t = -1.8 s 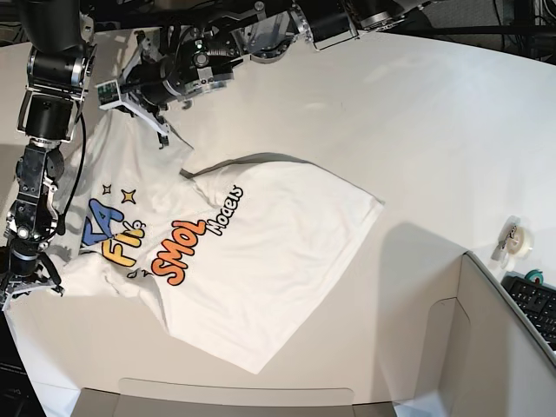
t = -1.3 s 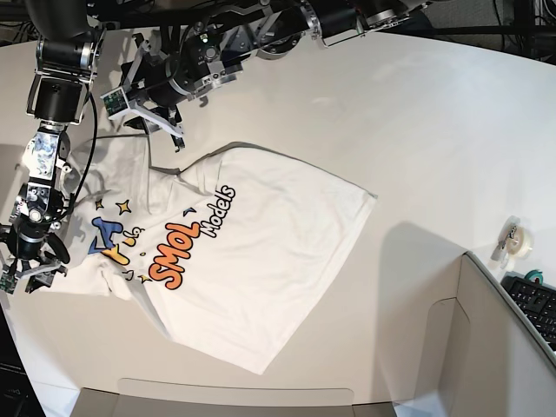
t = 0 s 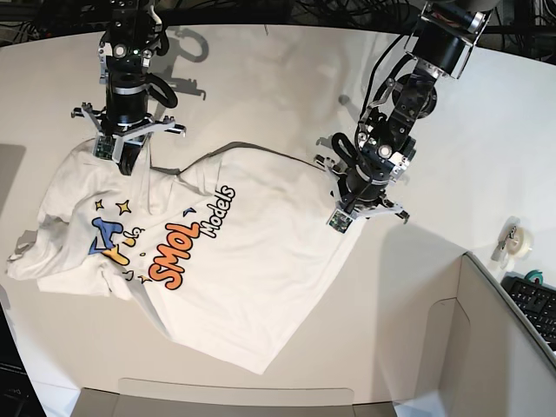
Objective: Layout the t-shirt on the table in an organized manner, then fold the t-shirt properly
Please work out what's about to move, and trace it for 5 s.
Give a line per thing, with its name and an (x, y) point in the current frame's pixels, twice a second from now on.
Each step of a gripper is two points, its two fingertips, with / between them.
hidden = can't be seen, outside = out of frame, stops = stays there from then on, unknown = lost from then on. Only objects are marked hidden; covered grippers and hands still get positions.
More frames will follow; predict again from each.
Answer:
white printed t-shirt: (203, 243) (203, 243) (203, 244) (238, 234) (235, 223) (246, 210) (249, 206) (244, 202) (236, 199) (239, 200) (230, 196)
robot's left gripper: (345, 216)/(344, 216) (347, 224)/(346, 224) (358, 208)/(357, 208) (413, 211)/(413, 211) (416, 199)/(415, 199) (427, 161)/(427, 161) (425, 140)/(425, 140) (415, 127)/(415, 127) (375, 104)/(375, 104) (419, 126)/(419, 126) (423, 126)/(423, 126)
robot's right gripper: (134, 166)/(133, 166) (111, 156)/(111, 156) (131, 144)/(131, 144) (98, 107)/(97, 107) (76, 76)/(76, 76) (17, 100)/(17, 100) (139, 139)/(139, 139) (129, 113)/(129, 113) (49, 101)/(49, 101) (89, 108)/(89, 107) (123, 106)/(123, 106)

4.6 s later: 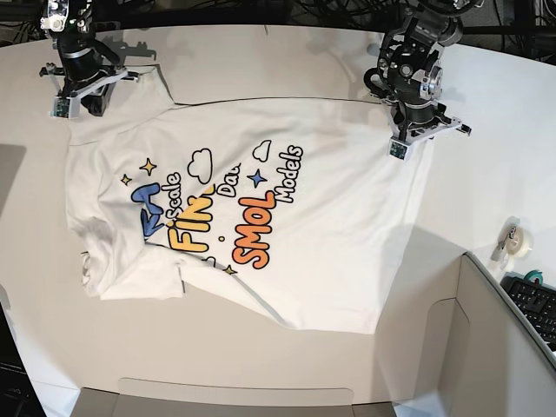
white printed t-shirt: (240, 200) (228, 195) (216, 187) (207, 170) stops
robot's left gripper: (424, 128)/(424, 128) (423, 125)/(423, 124) (402, 116)/(402, 116) (405, 121)/(405, 121) (426, 163)/(423, 163) (414, 172)/(400, 169) (412, 168)/(395, 166) (410, 154)/(392, 153) (410, 150)/(392, 149) (410, 151)/(392, 150) (419, 155)/(403, 158)
robot's right gripper: (105, 107)/(105, 107) (117, 114)/(117, 114) (61, 98)/(61, 98) (67, 80)/(67, 80) (76, 70)/(75, 70) (72, 99)/(72, 99) outside (9, 81)/(3, 67) (40, 103)/(33, 92) (53, 105)/(45, 94) (55, 93)/(54, 93)

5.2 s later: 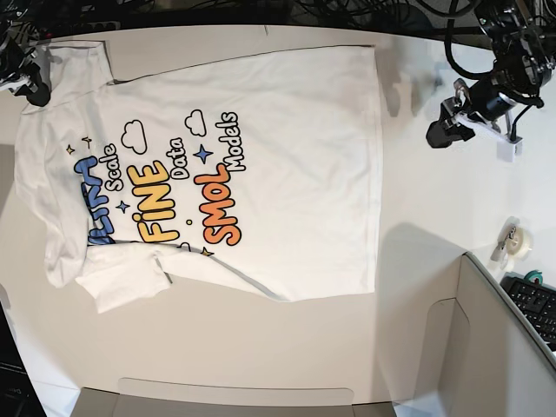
white printed t-shirt: (203, 169) (203, 169) (203, 169) (203, 169) (208, 168) (210, 161) (208, 161) (207, 169) (213, 198) (226, 208) (228, 209)
robot's left gripper: (437, 137)/(427, 142) (402, 73)/(393, 79) (390, 54)/(382, 61) (354, 44)/(345, 50) (366, 58)/(365, 58) (397, 61)/(397, 62) (398, 70)/(398, 71) (400, 106)/(399, 106) (406, 169)/(405, 169) (405, 184)/(405, 184) (399, 186)/(399, 187)
robot's right gripper: (56, 94)/(56, 94) (59, 98)/(59, 98) (59, 98)/(59, 98) (59, 98)/(59, 98) (58, 92)/(58, 92) (60, 66)/(59, 66) (53, 59)/(53, 59) (50, 99)/(50, 99) (46, 167)/(46, 167) (72, 191)/(71, 191) (86, 189)/(86, 188)

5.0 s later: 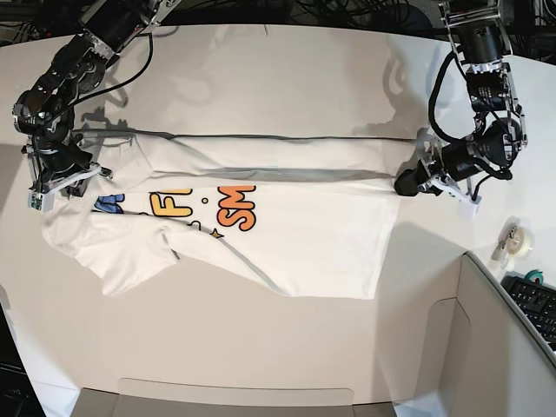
robot's left gripper: (399, 186)/(399, 187) (406, 179)/(397, 187) (427, 201)/(420, 208) (427, 205)/(425, 207) (420, 205)/(419, 206) (422, 213)/(421, 215) (411, 211)/(409, 213) (414, 221)/(413, 223) (418, 246)/(416, 248) (402, 253)/(401, 255) (401, 240)/(399, 243)
robot's right gripper: (86, 189)/(86, 188) (87, 188)/(71, 182) (54, 215)/(44, 210) (61, 190)/(61, 190) (58, 220)/(58, 220) (72, 213)/(72, 213) (52, 231)/(52, 231) (73, 207)/(74, 207) (70, 193)/(70, 193) (44, 196)/(44, 196) (56, 191)/(56, 190)

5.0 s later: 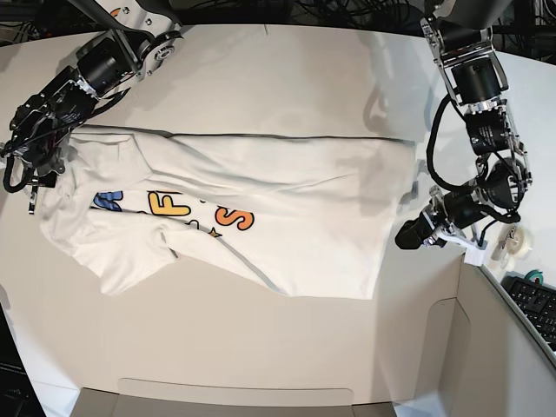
robot's left gripper: (401, 240)/(399, 243) (379, 229)/(377, 231) (356, 201)/(354, 203) (368, 199)/(365, 200) (371, 195)/(369, 196) (371, 194)/(368, 195) (371, 194)/(368, 195) (372, 194)/(369, 195) (384, 194)/(381, 194) stops
robot's right gripper: (56, 191)/(56, 190) (72, 193)/(72, 193) (75, 193)/(75, 192) (60, 188)/(60, 188) (31, 175)/(31, 175) (30, 207)/(30, 206) (84, 199)/(84, 199) (70, 190)/(70, 189) (52, 180)/(52, 180) (68, 206)/(68, 205) (79, 179)/(79, 179)

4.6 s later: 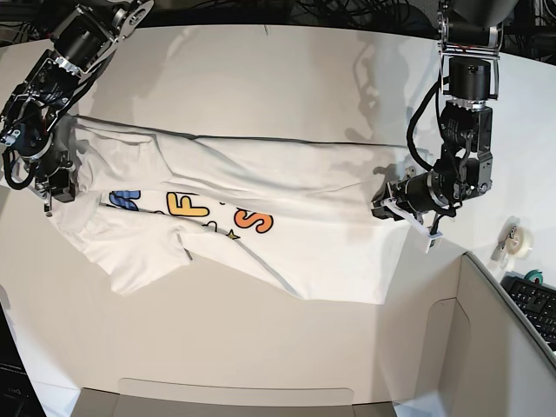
white printed t-shirt: (235, 209) (233, 209) (227, 207) (217, 202) (216, 202) (220, 204) (224, 206) (226, 207) (224, 192) (224, 167) (227, 146)
robot's left gripper: (384, 193)/(381, 194) (384, 194)/(381, 194) (384, 193)/(381, 194) (386, 194)/(383, 194) (386, 193)/(383, 194) (382, 189)/(379, 190) (382, 189)/(379, 189) (379, 185)/(377, 185) (381, 177)/(378, 177) (385, 126)/(382, 125) (400, 111)/(397, 110)
robot's right gripper: (76, 203)/(76, 203) (78, 177)/(78, 177) (54, 170)/(54, 169) (38, 165)/(38, 165) (24, 172)/(24, 172) (19, 221)/(19, 221) (73, 199)/(73, 199) (90, 149)/(90, 149) (92, 138)/(92, 138) (76, 117)/(76, 117) (86, 82)/(86, 82)

